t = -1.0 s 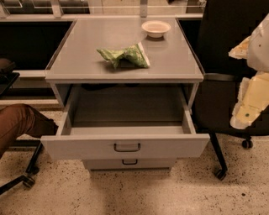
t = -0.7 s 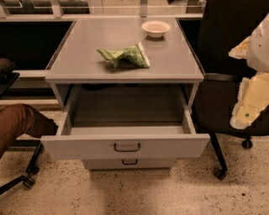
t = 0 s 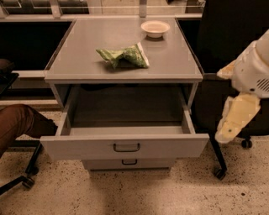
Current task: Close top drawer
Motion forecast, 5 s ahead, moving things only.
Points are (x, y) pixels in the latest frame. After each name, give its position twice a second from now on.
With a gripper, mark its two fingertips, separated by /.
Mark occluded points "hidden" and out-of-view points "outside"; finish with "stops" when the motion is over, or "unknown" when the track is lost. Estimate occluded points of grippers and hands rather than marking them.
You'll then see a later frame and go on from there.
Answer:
gray drawer with black handle: (127, 120) (127, 120) (127, 120) (127, 120) (127, 120) (127, 120) (127, 120) (127, 111) (127, 102) (127, 100) (127, 97)
robot gripper: (218, 74)/(221, 139) (211, 88)/(215, 150) (207, 95)/(211, 157) (186, 119)/(195, 177) (167, 141)/(184, 193) (168, 141)/(184, 192) (169, 142)/(184, 188) (168, 131)/(178, 177) (167, 121)/(173, 165) (165, 118)/(170, 162) (158, 111)/(162, 151)

